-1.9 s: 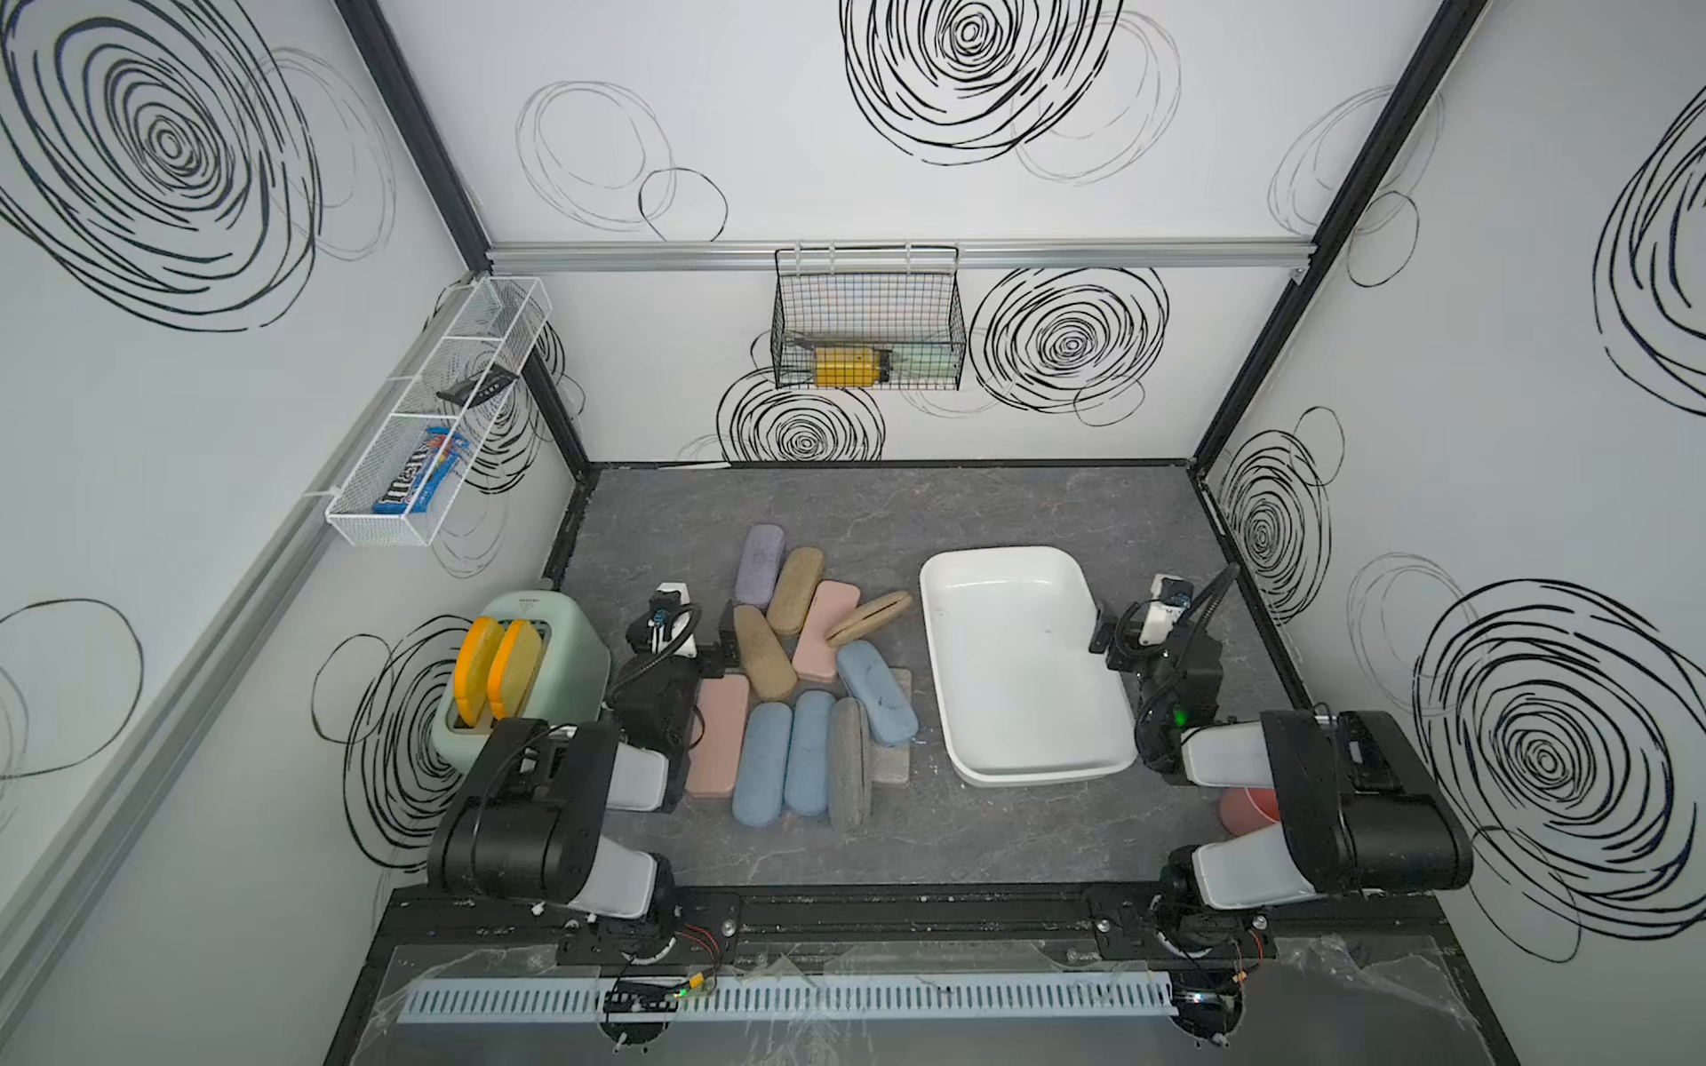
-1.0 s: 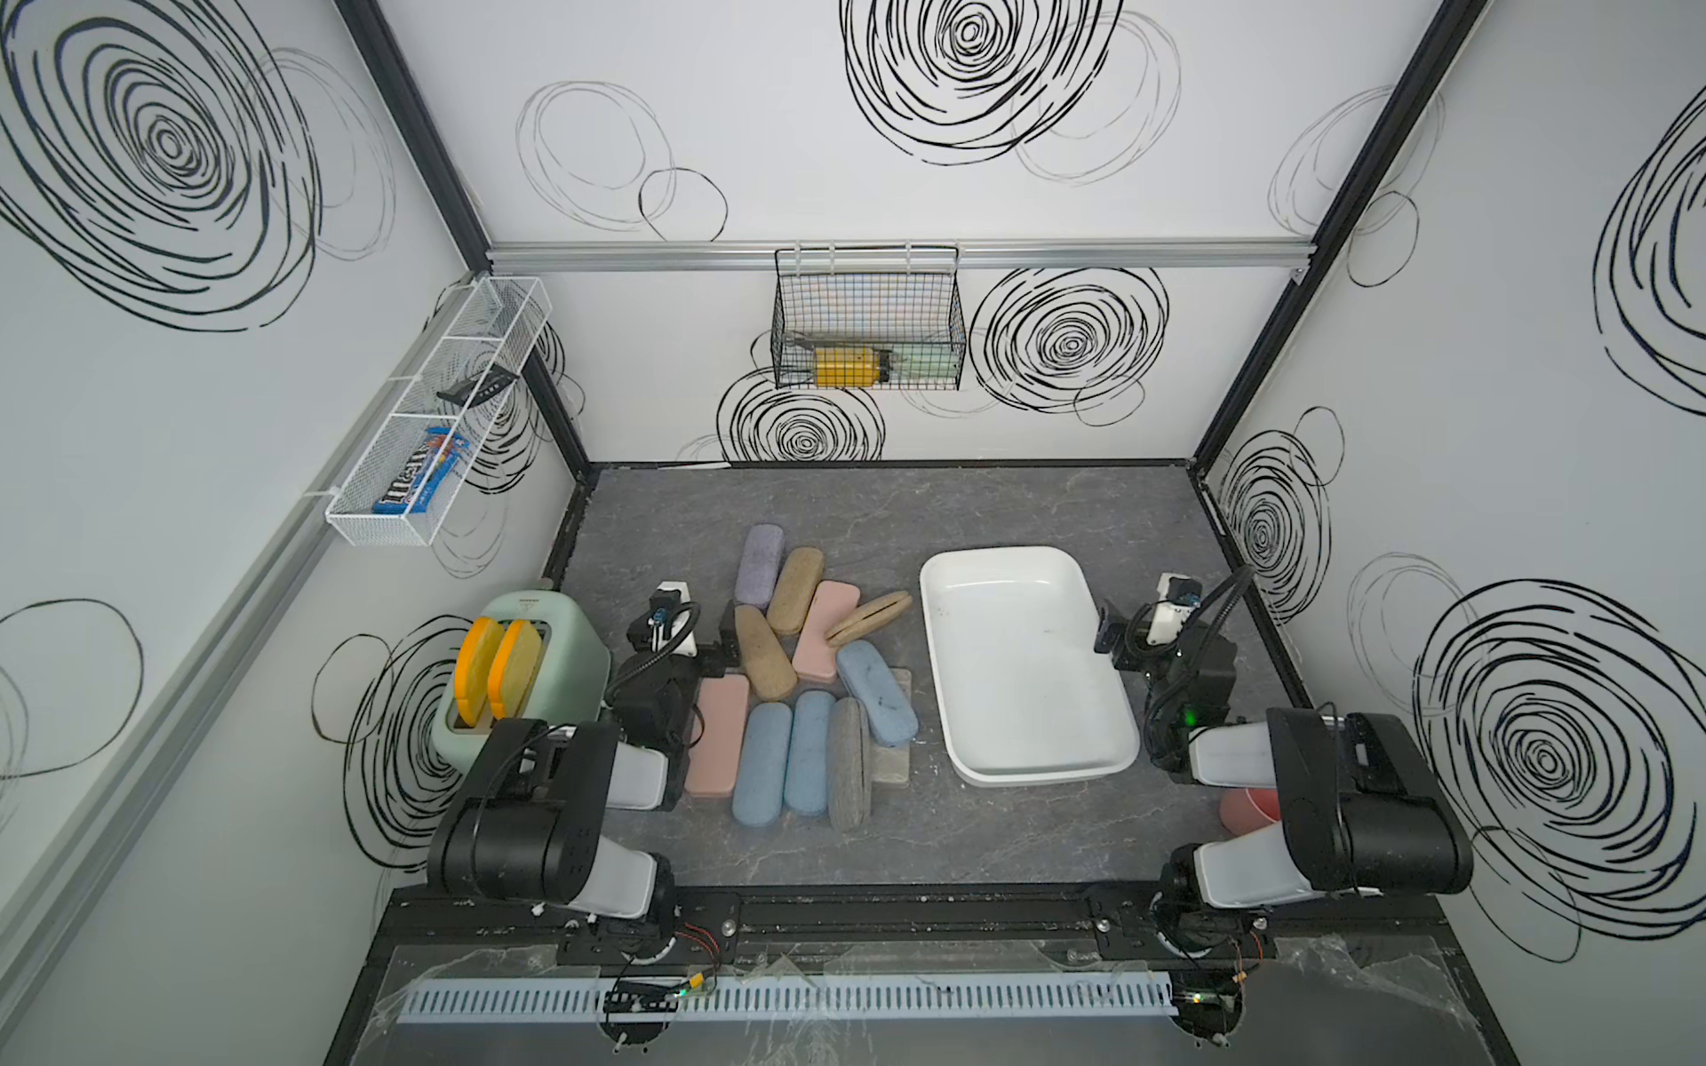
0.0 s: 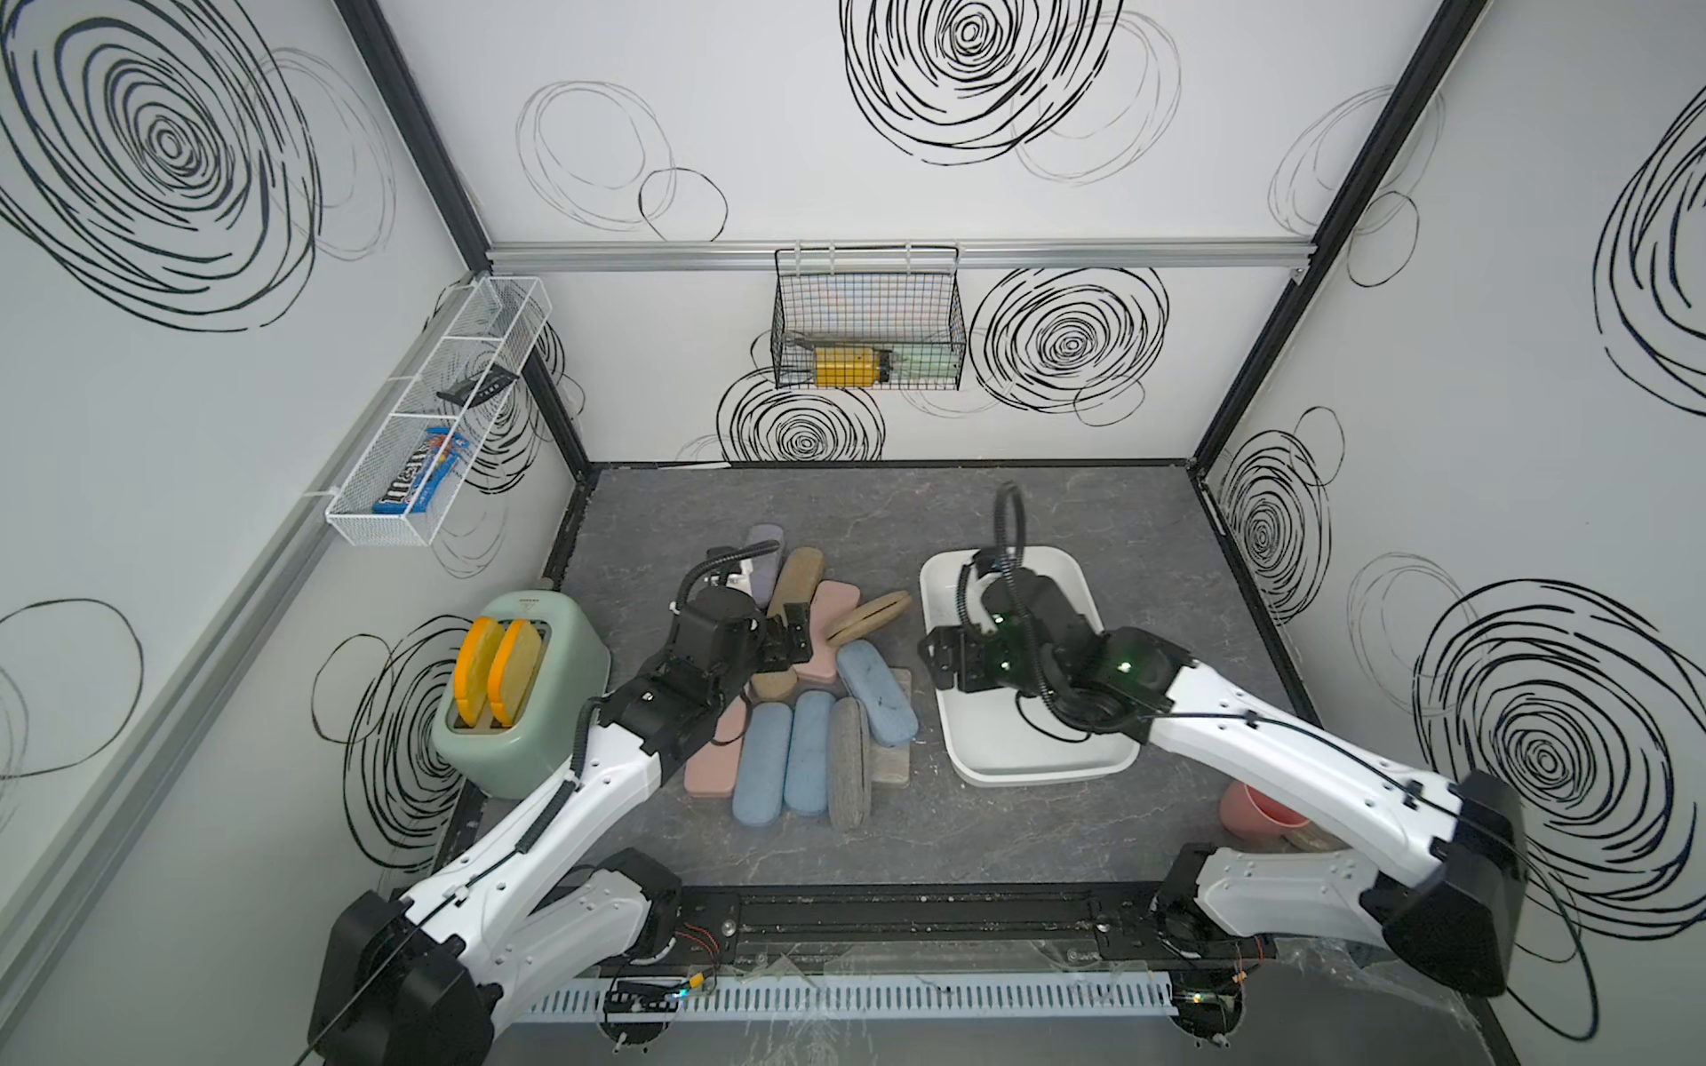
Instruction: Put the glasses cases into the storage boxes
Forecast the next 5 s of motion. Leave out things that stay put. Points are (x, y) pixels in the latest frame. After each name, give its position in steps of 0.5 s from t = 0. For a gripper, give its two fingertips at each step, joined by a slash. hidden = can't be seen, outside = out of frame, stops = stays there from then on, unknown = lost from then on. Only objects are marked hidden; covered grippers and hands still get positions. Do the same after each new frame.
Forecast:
blue glasses case: (877, 690) (877, 690) (877, 690) (877, 704) (940, 644) (994, 613) (984, 636) (969, 640) (963, 635) stops
left gripper: (792, 608)/(808, 640) (749, 632)/(773, 658) (770, 648)/(792, 677) (770, 648)/(792, 677) (772, 648)/(793, 677) (773, 648)/(794, 677) (775, 649)/(796, 679) (776, 650)/(797, 680) (778, 650)/(799, 682) (780, 652)/(802, 684) (806, 670)/(819, 708)
right gripper: (928, 674)/(925, 640) (842, 709)/(848, 672) (853, 701)/(896, 680) (848, 712)/(896, 696) (915, 649)/(962, 637) (972, 613)/(1018, 608) (962, 632)/(1008, 629) (946, 635)/(993, 632) (942, 632)/(987, 629) (937, 625)/(986, 623) (941, 630)/(971, 606)

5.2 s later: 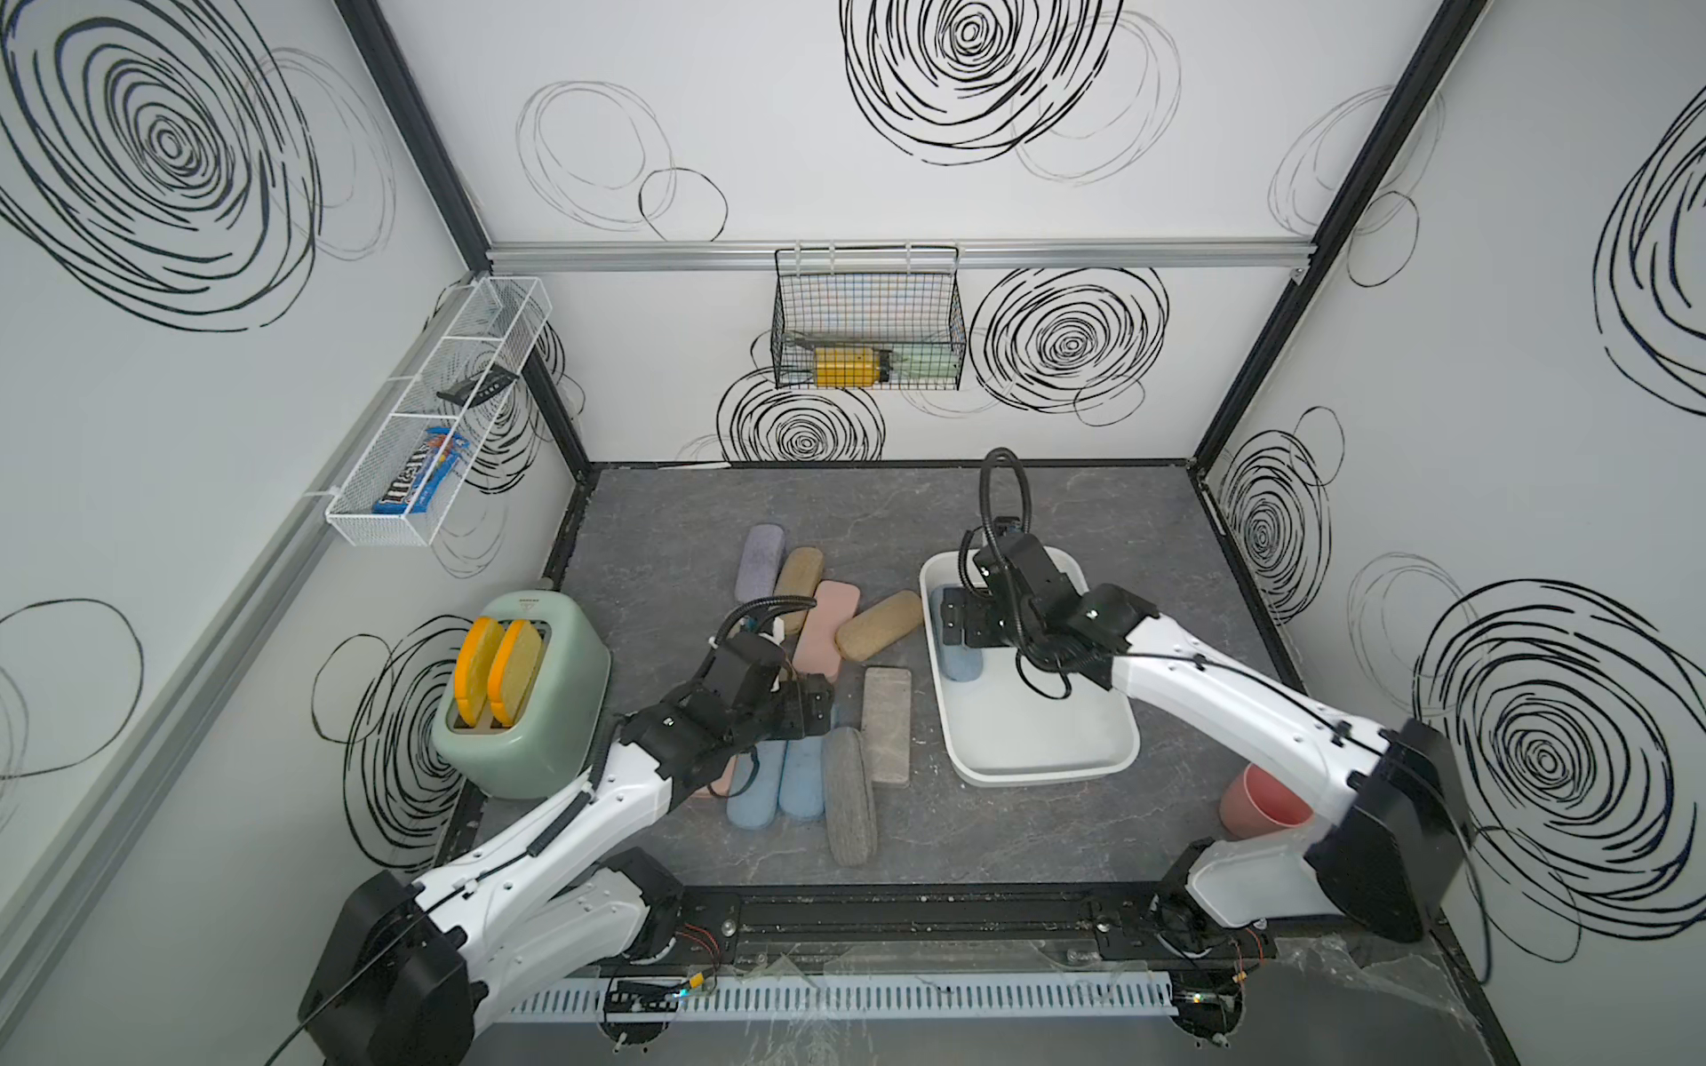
tan glasses case: hidden (760, 653) (760, 653) (760, 653) (761, 653) (762, 653) (762, 645) (776, 633) (885, 613) (996, 628) (1019, 630)
left gripper: (821, 680)/(829, 722) (840, 703)/(843, 750) (780, 638)/(794, 672) (757, 632)/(801, 643) (750, 640)/(795, 641) (744, 649)/(787, 642) (744, 642)/(788, 636) (757, 631)/(802, 626) (861, 611)/(909, 613) (972, 630)/(1023, 630) (995, 630)/(1045, 629)
right gripper: (944, 634)/(962, 597) (979, 674)/(967, 632) (981, 681)/(963, 641) (983, 687)/(965, 644) (993, 690)/(973, 646) (1004, 693)/(982, 647) (1012, 690)/(992, 645) (1026, 683)/(1008, 639) (1084, 655)/(1071, 616) (1136, 653)/(1121, 618) (1129, 662)/(1110, 628)

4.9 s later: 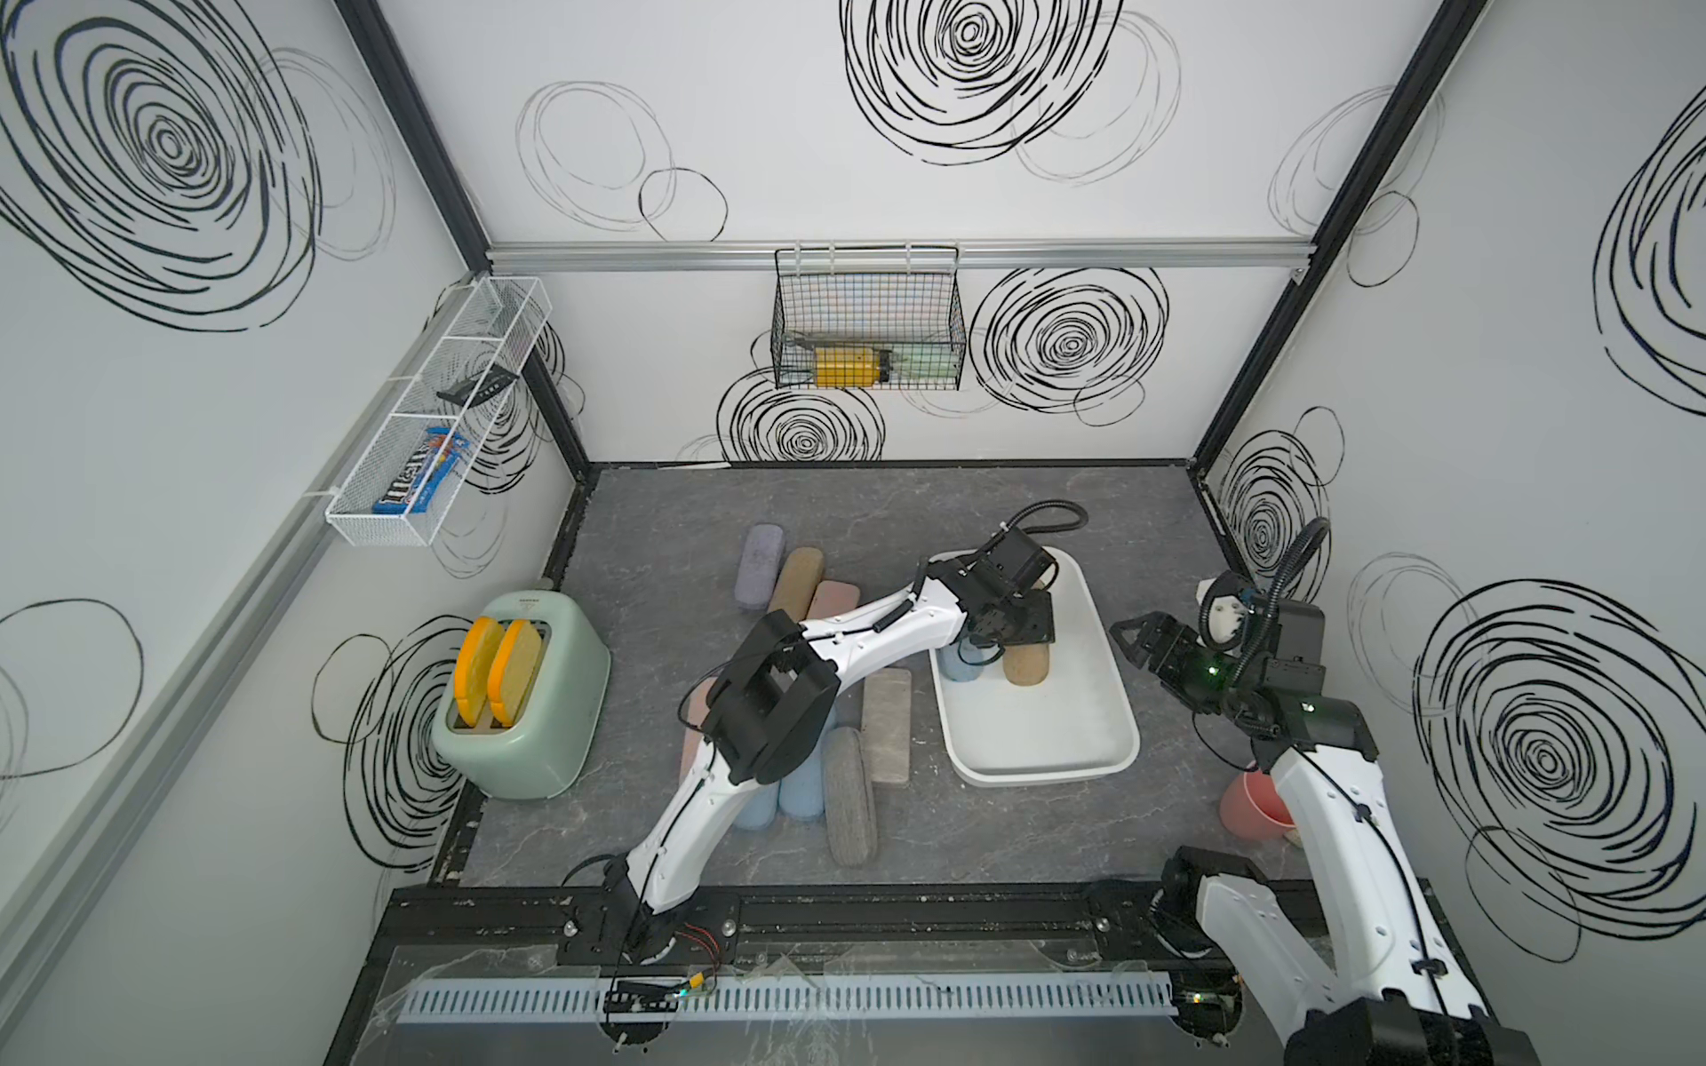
left gripper: (1000, 634)/(1050, 634) (984, 618)/(1032, 616) (984, 618)/(1037, 616) (895, 594)/(940, 604) (807, 569)/(842, 593) (744, 579)/(771, 608) (753, 619)/(776, 648) stops
right gripper: (1130, 661)/(1112, 626) (1125, 666)/(1106, 632) (1122, 666)/(1101, 634) (1025, 707)/(1004, 671) (927, 748)/(908, 708) (841, 787)/(824, 741) (835, 660)/(844, 618) (823, 625)/(854, 603) (840, 608)/(898, 648) (844, 610)/(898, 646) (845, 621)/(894, 639)

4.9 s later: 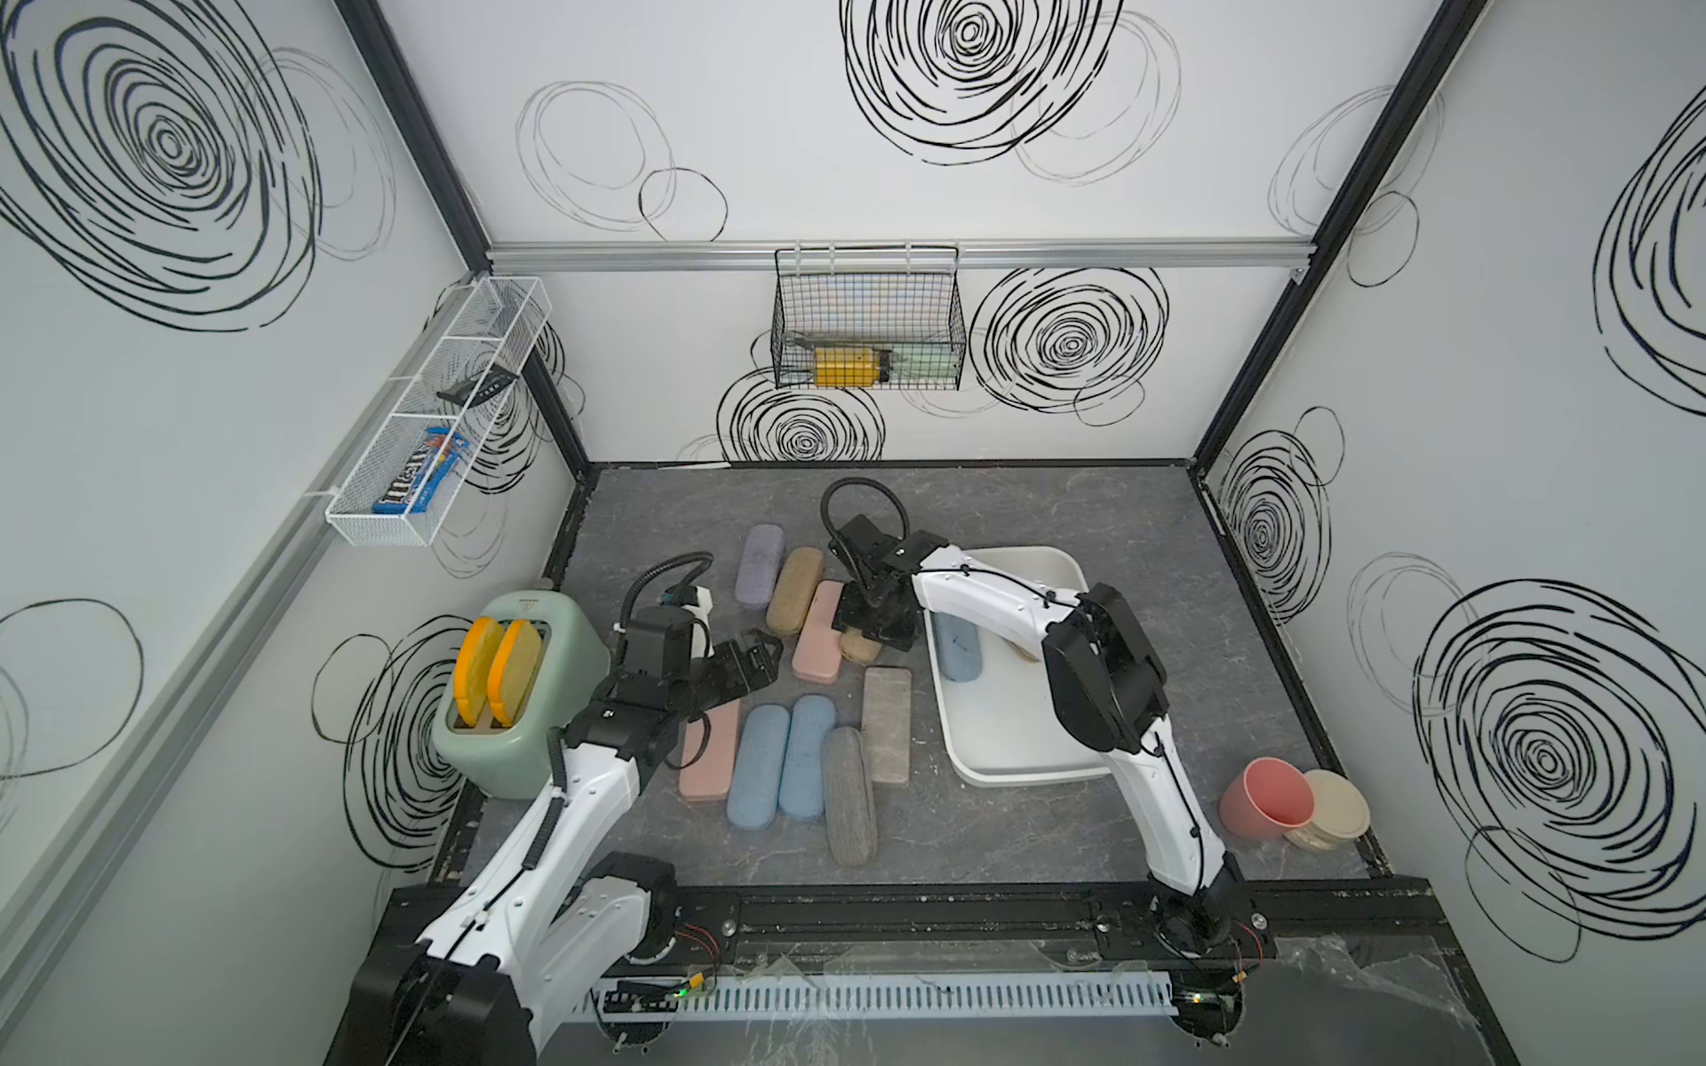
tan glasses case: (874, 626) (854, 626) (869, 606) (977, 599) (1037, 601) (1024, 617) (1026, 615) (1037, 613) (1034, 610) (1045, 629) (1045, 629)
right gripper: (850, 618)/(898, 640) (826, 634)/(876, 635) (841, 622)/(891, 614) (952, 616)/(1001, 607) (1013, 618)/(1062, 607) (1000, 630)/(1050, 619) (1001, 626)/(1052, 616) stops

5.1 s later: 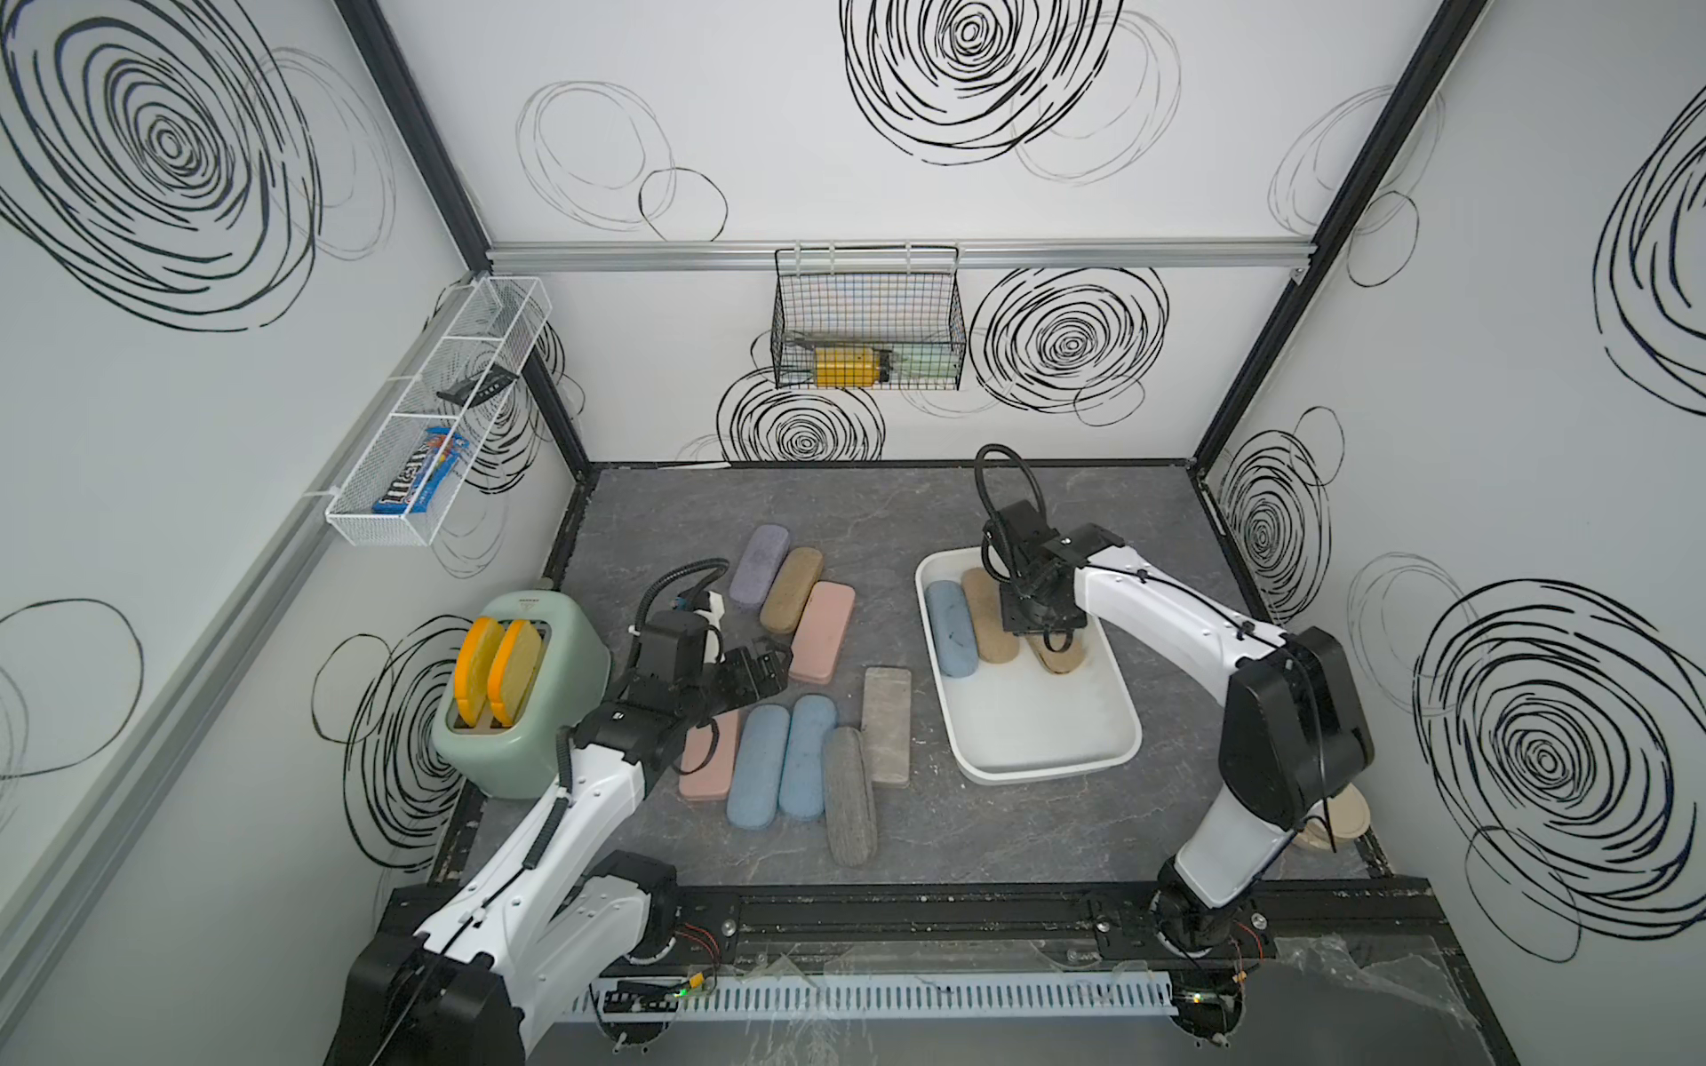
left gripper: (768, 640)/(789, 669) (770, 642)/(792, 669) (770, 642)/(792, 669) (770, 642)/(792, 669) (773, 645)/(794, 672) (780, 647)/(799, 676) (801, 659)/(820, 691) (802, 628)/(828, 654) (788, 568)/(827, 580) (756, 538)/(803, 549) (743, 548)/(793, 556)
right gripper: (1008, 629)/(1064, 621) (1045, 680)/(1093, 685) (1037, 661)/(1085, 661) (1028, 640)/(1076, 640) (981, 658)/(1016, 645) (934, 759)/(947, 734) (964, 747)/(969, 710) (989, 712)/(992, 672) (1003, 674)/(1006, 636) (996, 678)/(988, 642) (988, 682)/(975, 647)

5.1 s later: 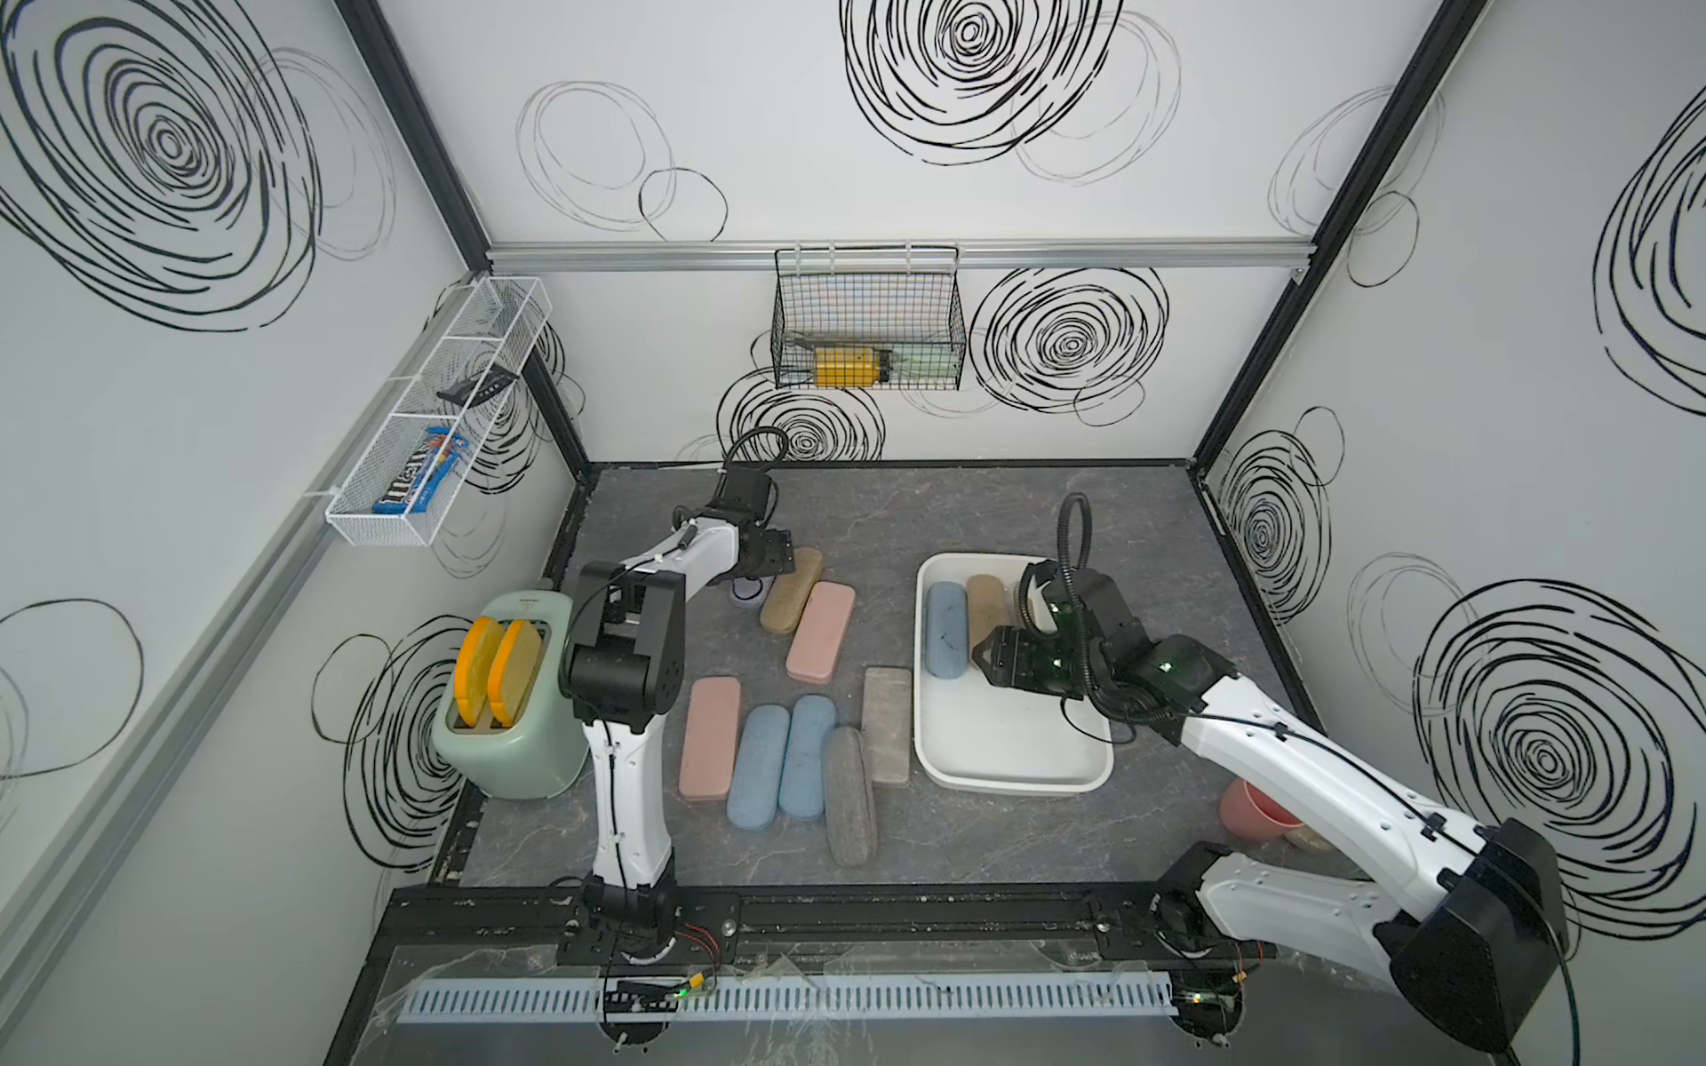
purple glasses case: (760, 565) (755, 566) (756, 567) (756, 559) (828, 561) (928, 673) (958, 735) (961, 734) stops
left gripper: (741, 552)/(792, 560) (737, 558)/(779, 566) (738, 561)/(781, 569) (740, 554)/(784, 562) (810, 560)/(850, 573) (911, 666)/(943, 698) (940, 735)/(982, 759) (942, 744)/(992, 755) (947, 744)/(1001, 749) (954, 740)/(1021, 747) (954, 688)/(978, 717)
right gripper: (986, 682)/(973, 648) (986, 689)/(972, 655) (987, 691)/(971, 659) (990, 691)/(974, 658) (1027, 664)/(1009, 629) (1070, 645)/(1053, 610) (1084, 656)/(1066, 622) (1086, 668)/(1067, 633) (1088, 675)/(1069, 640) (1087, 685)/(1068, 651) (1037, 730)/(1016, 698)

